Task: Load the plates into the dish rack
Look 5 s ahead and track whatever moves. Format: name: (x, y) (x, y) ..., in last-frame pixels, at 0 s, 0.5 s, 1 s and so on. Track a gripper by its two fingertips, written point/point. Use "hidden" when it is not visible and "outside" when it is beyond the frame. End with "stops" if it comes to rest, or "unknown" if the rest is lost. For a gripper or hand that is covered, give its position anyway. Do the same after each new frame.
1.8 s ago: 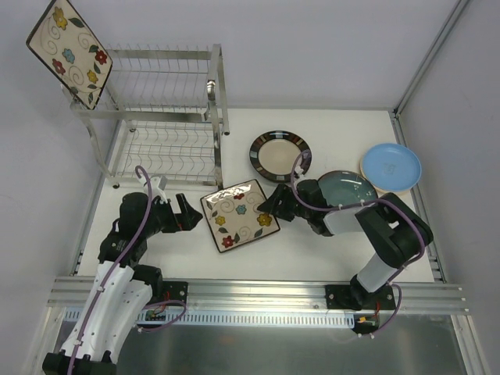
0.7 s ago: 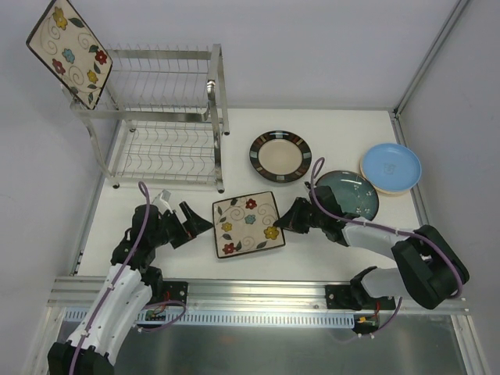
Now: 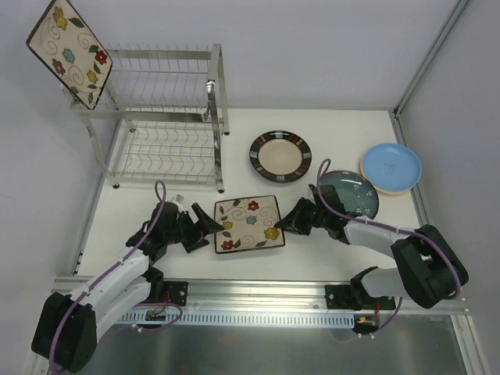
square cream floral plate: (249, 224) (247, 225) (248, 225) (248, 227) (247, 225) (249, 213) (252, 200) (253, 193) (256, 193) (260, 193) (262, 190)
robot's left gripper: (209, 240)/(223, 227) (217, 236)/(227, 225) (224, 231)/(229, 226) (226, 228)/(228, 227) (225, 225)/(226, 224) (226, 209)/(227, 208) (228, 196)/(229, 195) (228, 190)/(229, 190) (231, 191)/(237, 190) stops
robot's right gripper: (276, 226)/(277, 227) (274, 227)/(275, 227) (273, 228)/(274, 228) (276, 232)/(277, 233) (276, 230)/(288, 237) (275, 214)/(287, 221) (271, 195)/(279, 199) (275, 194)/(275, 194) (278, 194)/(279, 195) (283, 193)/(283, 193) (286, 191)/(286, 192)

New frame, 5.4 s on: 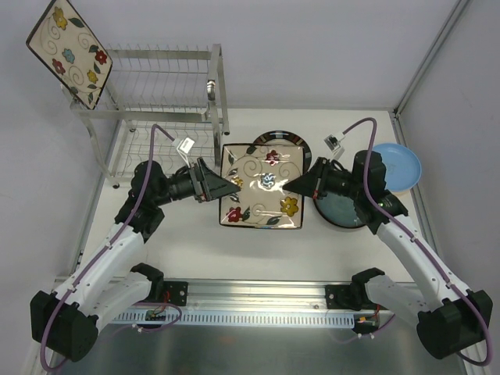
square cream floral plate: (262, 186) (259, 179) (258, 179) (257, 179) (255, 183) (251, 176) (247, 165) (251, 133) (234, 83) (193, 47) (146, 41)
robot's left gripper: (233, 188)/(239, 187) (234, 178)/(239, 179) (236, 180)/(240, 181) (237, 181)/(238, 181) (234, 187)/(235, 188) (230, 183)/(231, 183) (227, 171)/(228, 171) (229, 142)/(231, 143) (223, 95)/(225, 96) (170, 41)/(173, 42) (106, 32)/(109, 32)
robot's right gripper: (285, 185)/(285, 185) (283, 178)/(284, 177) (282, 177)/(283, 176) (281, 175)/(282, 175) (281, 177)/(287, 173) (290, 185)/(305, 179) (327, 178)/(354, 172) (345, 182)/(376, 182) (348, 185)/(379, 185) (347, 187)/(378, 186) (335, 185)/(365, 182)

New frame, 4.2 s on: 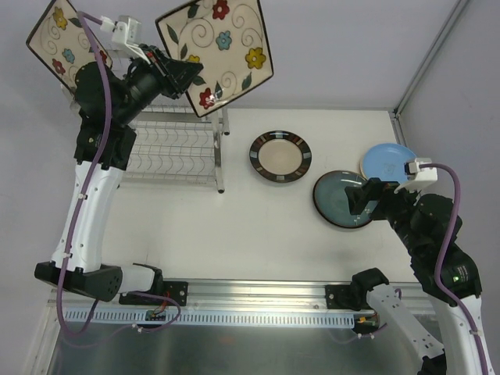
square cream floral plate: (216, 51) (169, 44) (122, 38) (90, 35) (80, 37) (81, 42) (86, 47) (86, 49) (84, 50) stops
robot's left gripper: (198, 60)/(200, 61) (133, 34)/(136, 34) (92, 32)/(96, 32) (78, 38)/(82, 38) (67, 42)/(70, 42) (65, 44)/(69, 43) (76, 58)/(79, 57) (77, 61)/(80, 61) (63, 52)/(71, 51) (54, 50)/(76, 47) (42, 47)/(78, 42)
robot's right gripper: (348, 186)/(379, 186) (341, 187)/(371, 184) (330, 184)/(359, 179) (325, 182)/(353, 177) stops

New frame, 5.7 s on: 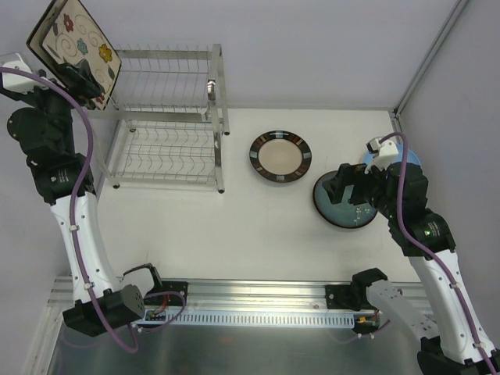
robot's left gripper: (43, 67)/(84, 58) (91, 108)/(129, 104) (138, 175)/(168, 174) (164, 198)/(190, 201) (162, 202)/(188, 203) stops
robot's right gripper: (324, 182)/(352, 178) (332, 178)/(361, 182) (349, 191)/(371, 209) (336, 188)/(352, 205) (308, 157)/(320, 169) (301, 152)/(311, 163) (301, 152)/(311, 163) (301, 158)/(309, 167) (301, 161)/(306, 166) (302, 164)/(304, 166) (307, 158)/(308, 159)

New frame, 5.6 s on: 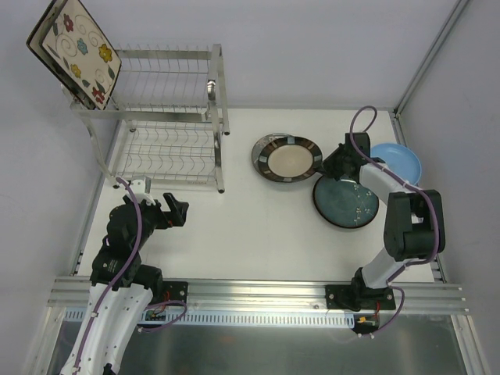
round cream plate with dark striped rim: (290, 159) (291, 162) (292, 163) (292, 163) (289, 161) (287, 161) (288, 159) (292, 159) (293, 162) (285, 176) (271, 186)
robot's left gripper: (161, 203)/(187, 202) (161, 203)/(187, 202) (161, 202)/(187, 202) (161, 202)/(187, 202) (161, 202)/(187, 202) (161, 203)/(187, 203) (161, 203)/(187, 203) (167, 204)/(191, 203) (179, 198)/(200, 195) (191, 200)/(209, 194) (211, 200)/(228, 198)
robot's right gripper: (316, 168)/(316, 169) (317, 172)/(317, 173) (318, 173)/(319, 174) (317, 172)/(320, 177) (313, 170)/(317, 177) (308, 166)/(313, 172) (308, 165)/(310, 167) (314, 164)/(314, 165) (317, 163)/(317, 164) (313, 178)/(313, 178) (291, 188)/(291, 188)

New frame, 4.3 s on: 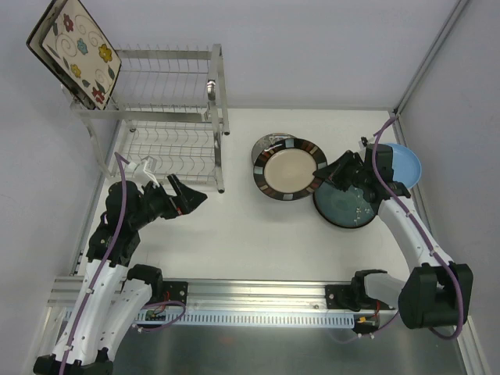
round cream plate with dark striped rim: (290, 170) (275, 185) (262, 186) (254, 186) (251, 184) (250, 188) (248, 195) (251, 172) (251, 120) (209, 60) (159, 37)
robot's left gripper: (187, 199)/(206, 194) (205, 199)/(222, 196) (212, 195)/(230, 192) (218, 193)/(231, 188) (225, 190)/(231, 188) (228, 189)/(228, 189) (225, 197)/(226, 197) (226, 172)/(227, 172) (224, 116)/(225, 117) (182, 62)/(183, 62) (125, 34)/(126, 34)
robot's right gripper: (315, 173)/(315, 173) (298, 189)/(299, 189) (283, 184)/(283, 184) (280, 179)/(280, 179) (278, 179)/(278, 179) (277, 181)/(278, 181) (281, 187)/(297, 187) (311, 189)/(336, 189) (321, 190)/(348, 191) (318, 189)/(345, 189) (314, 190)/(341, 189)

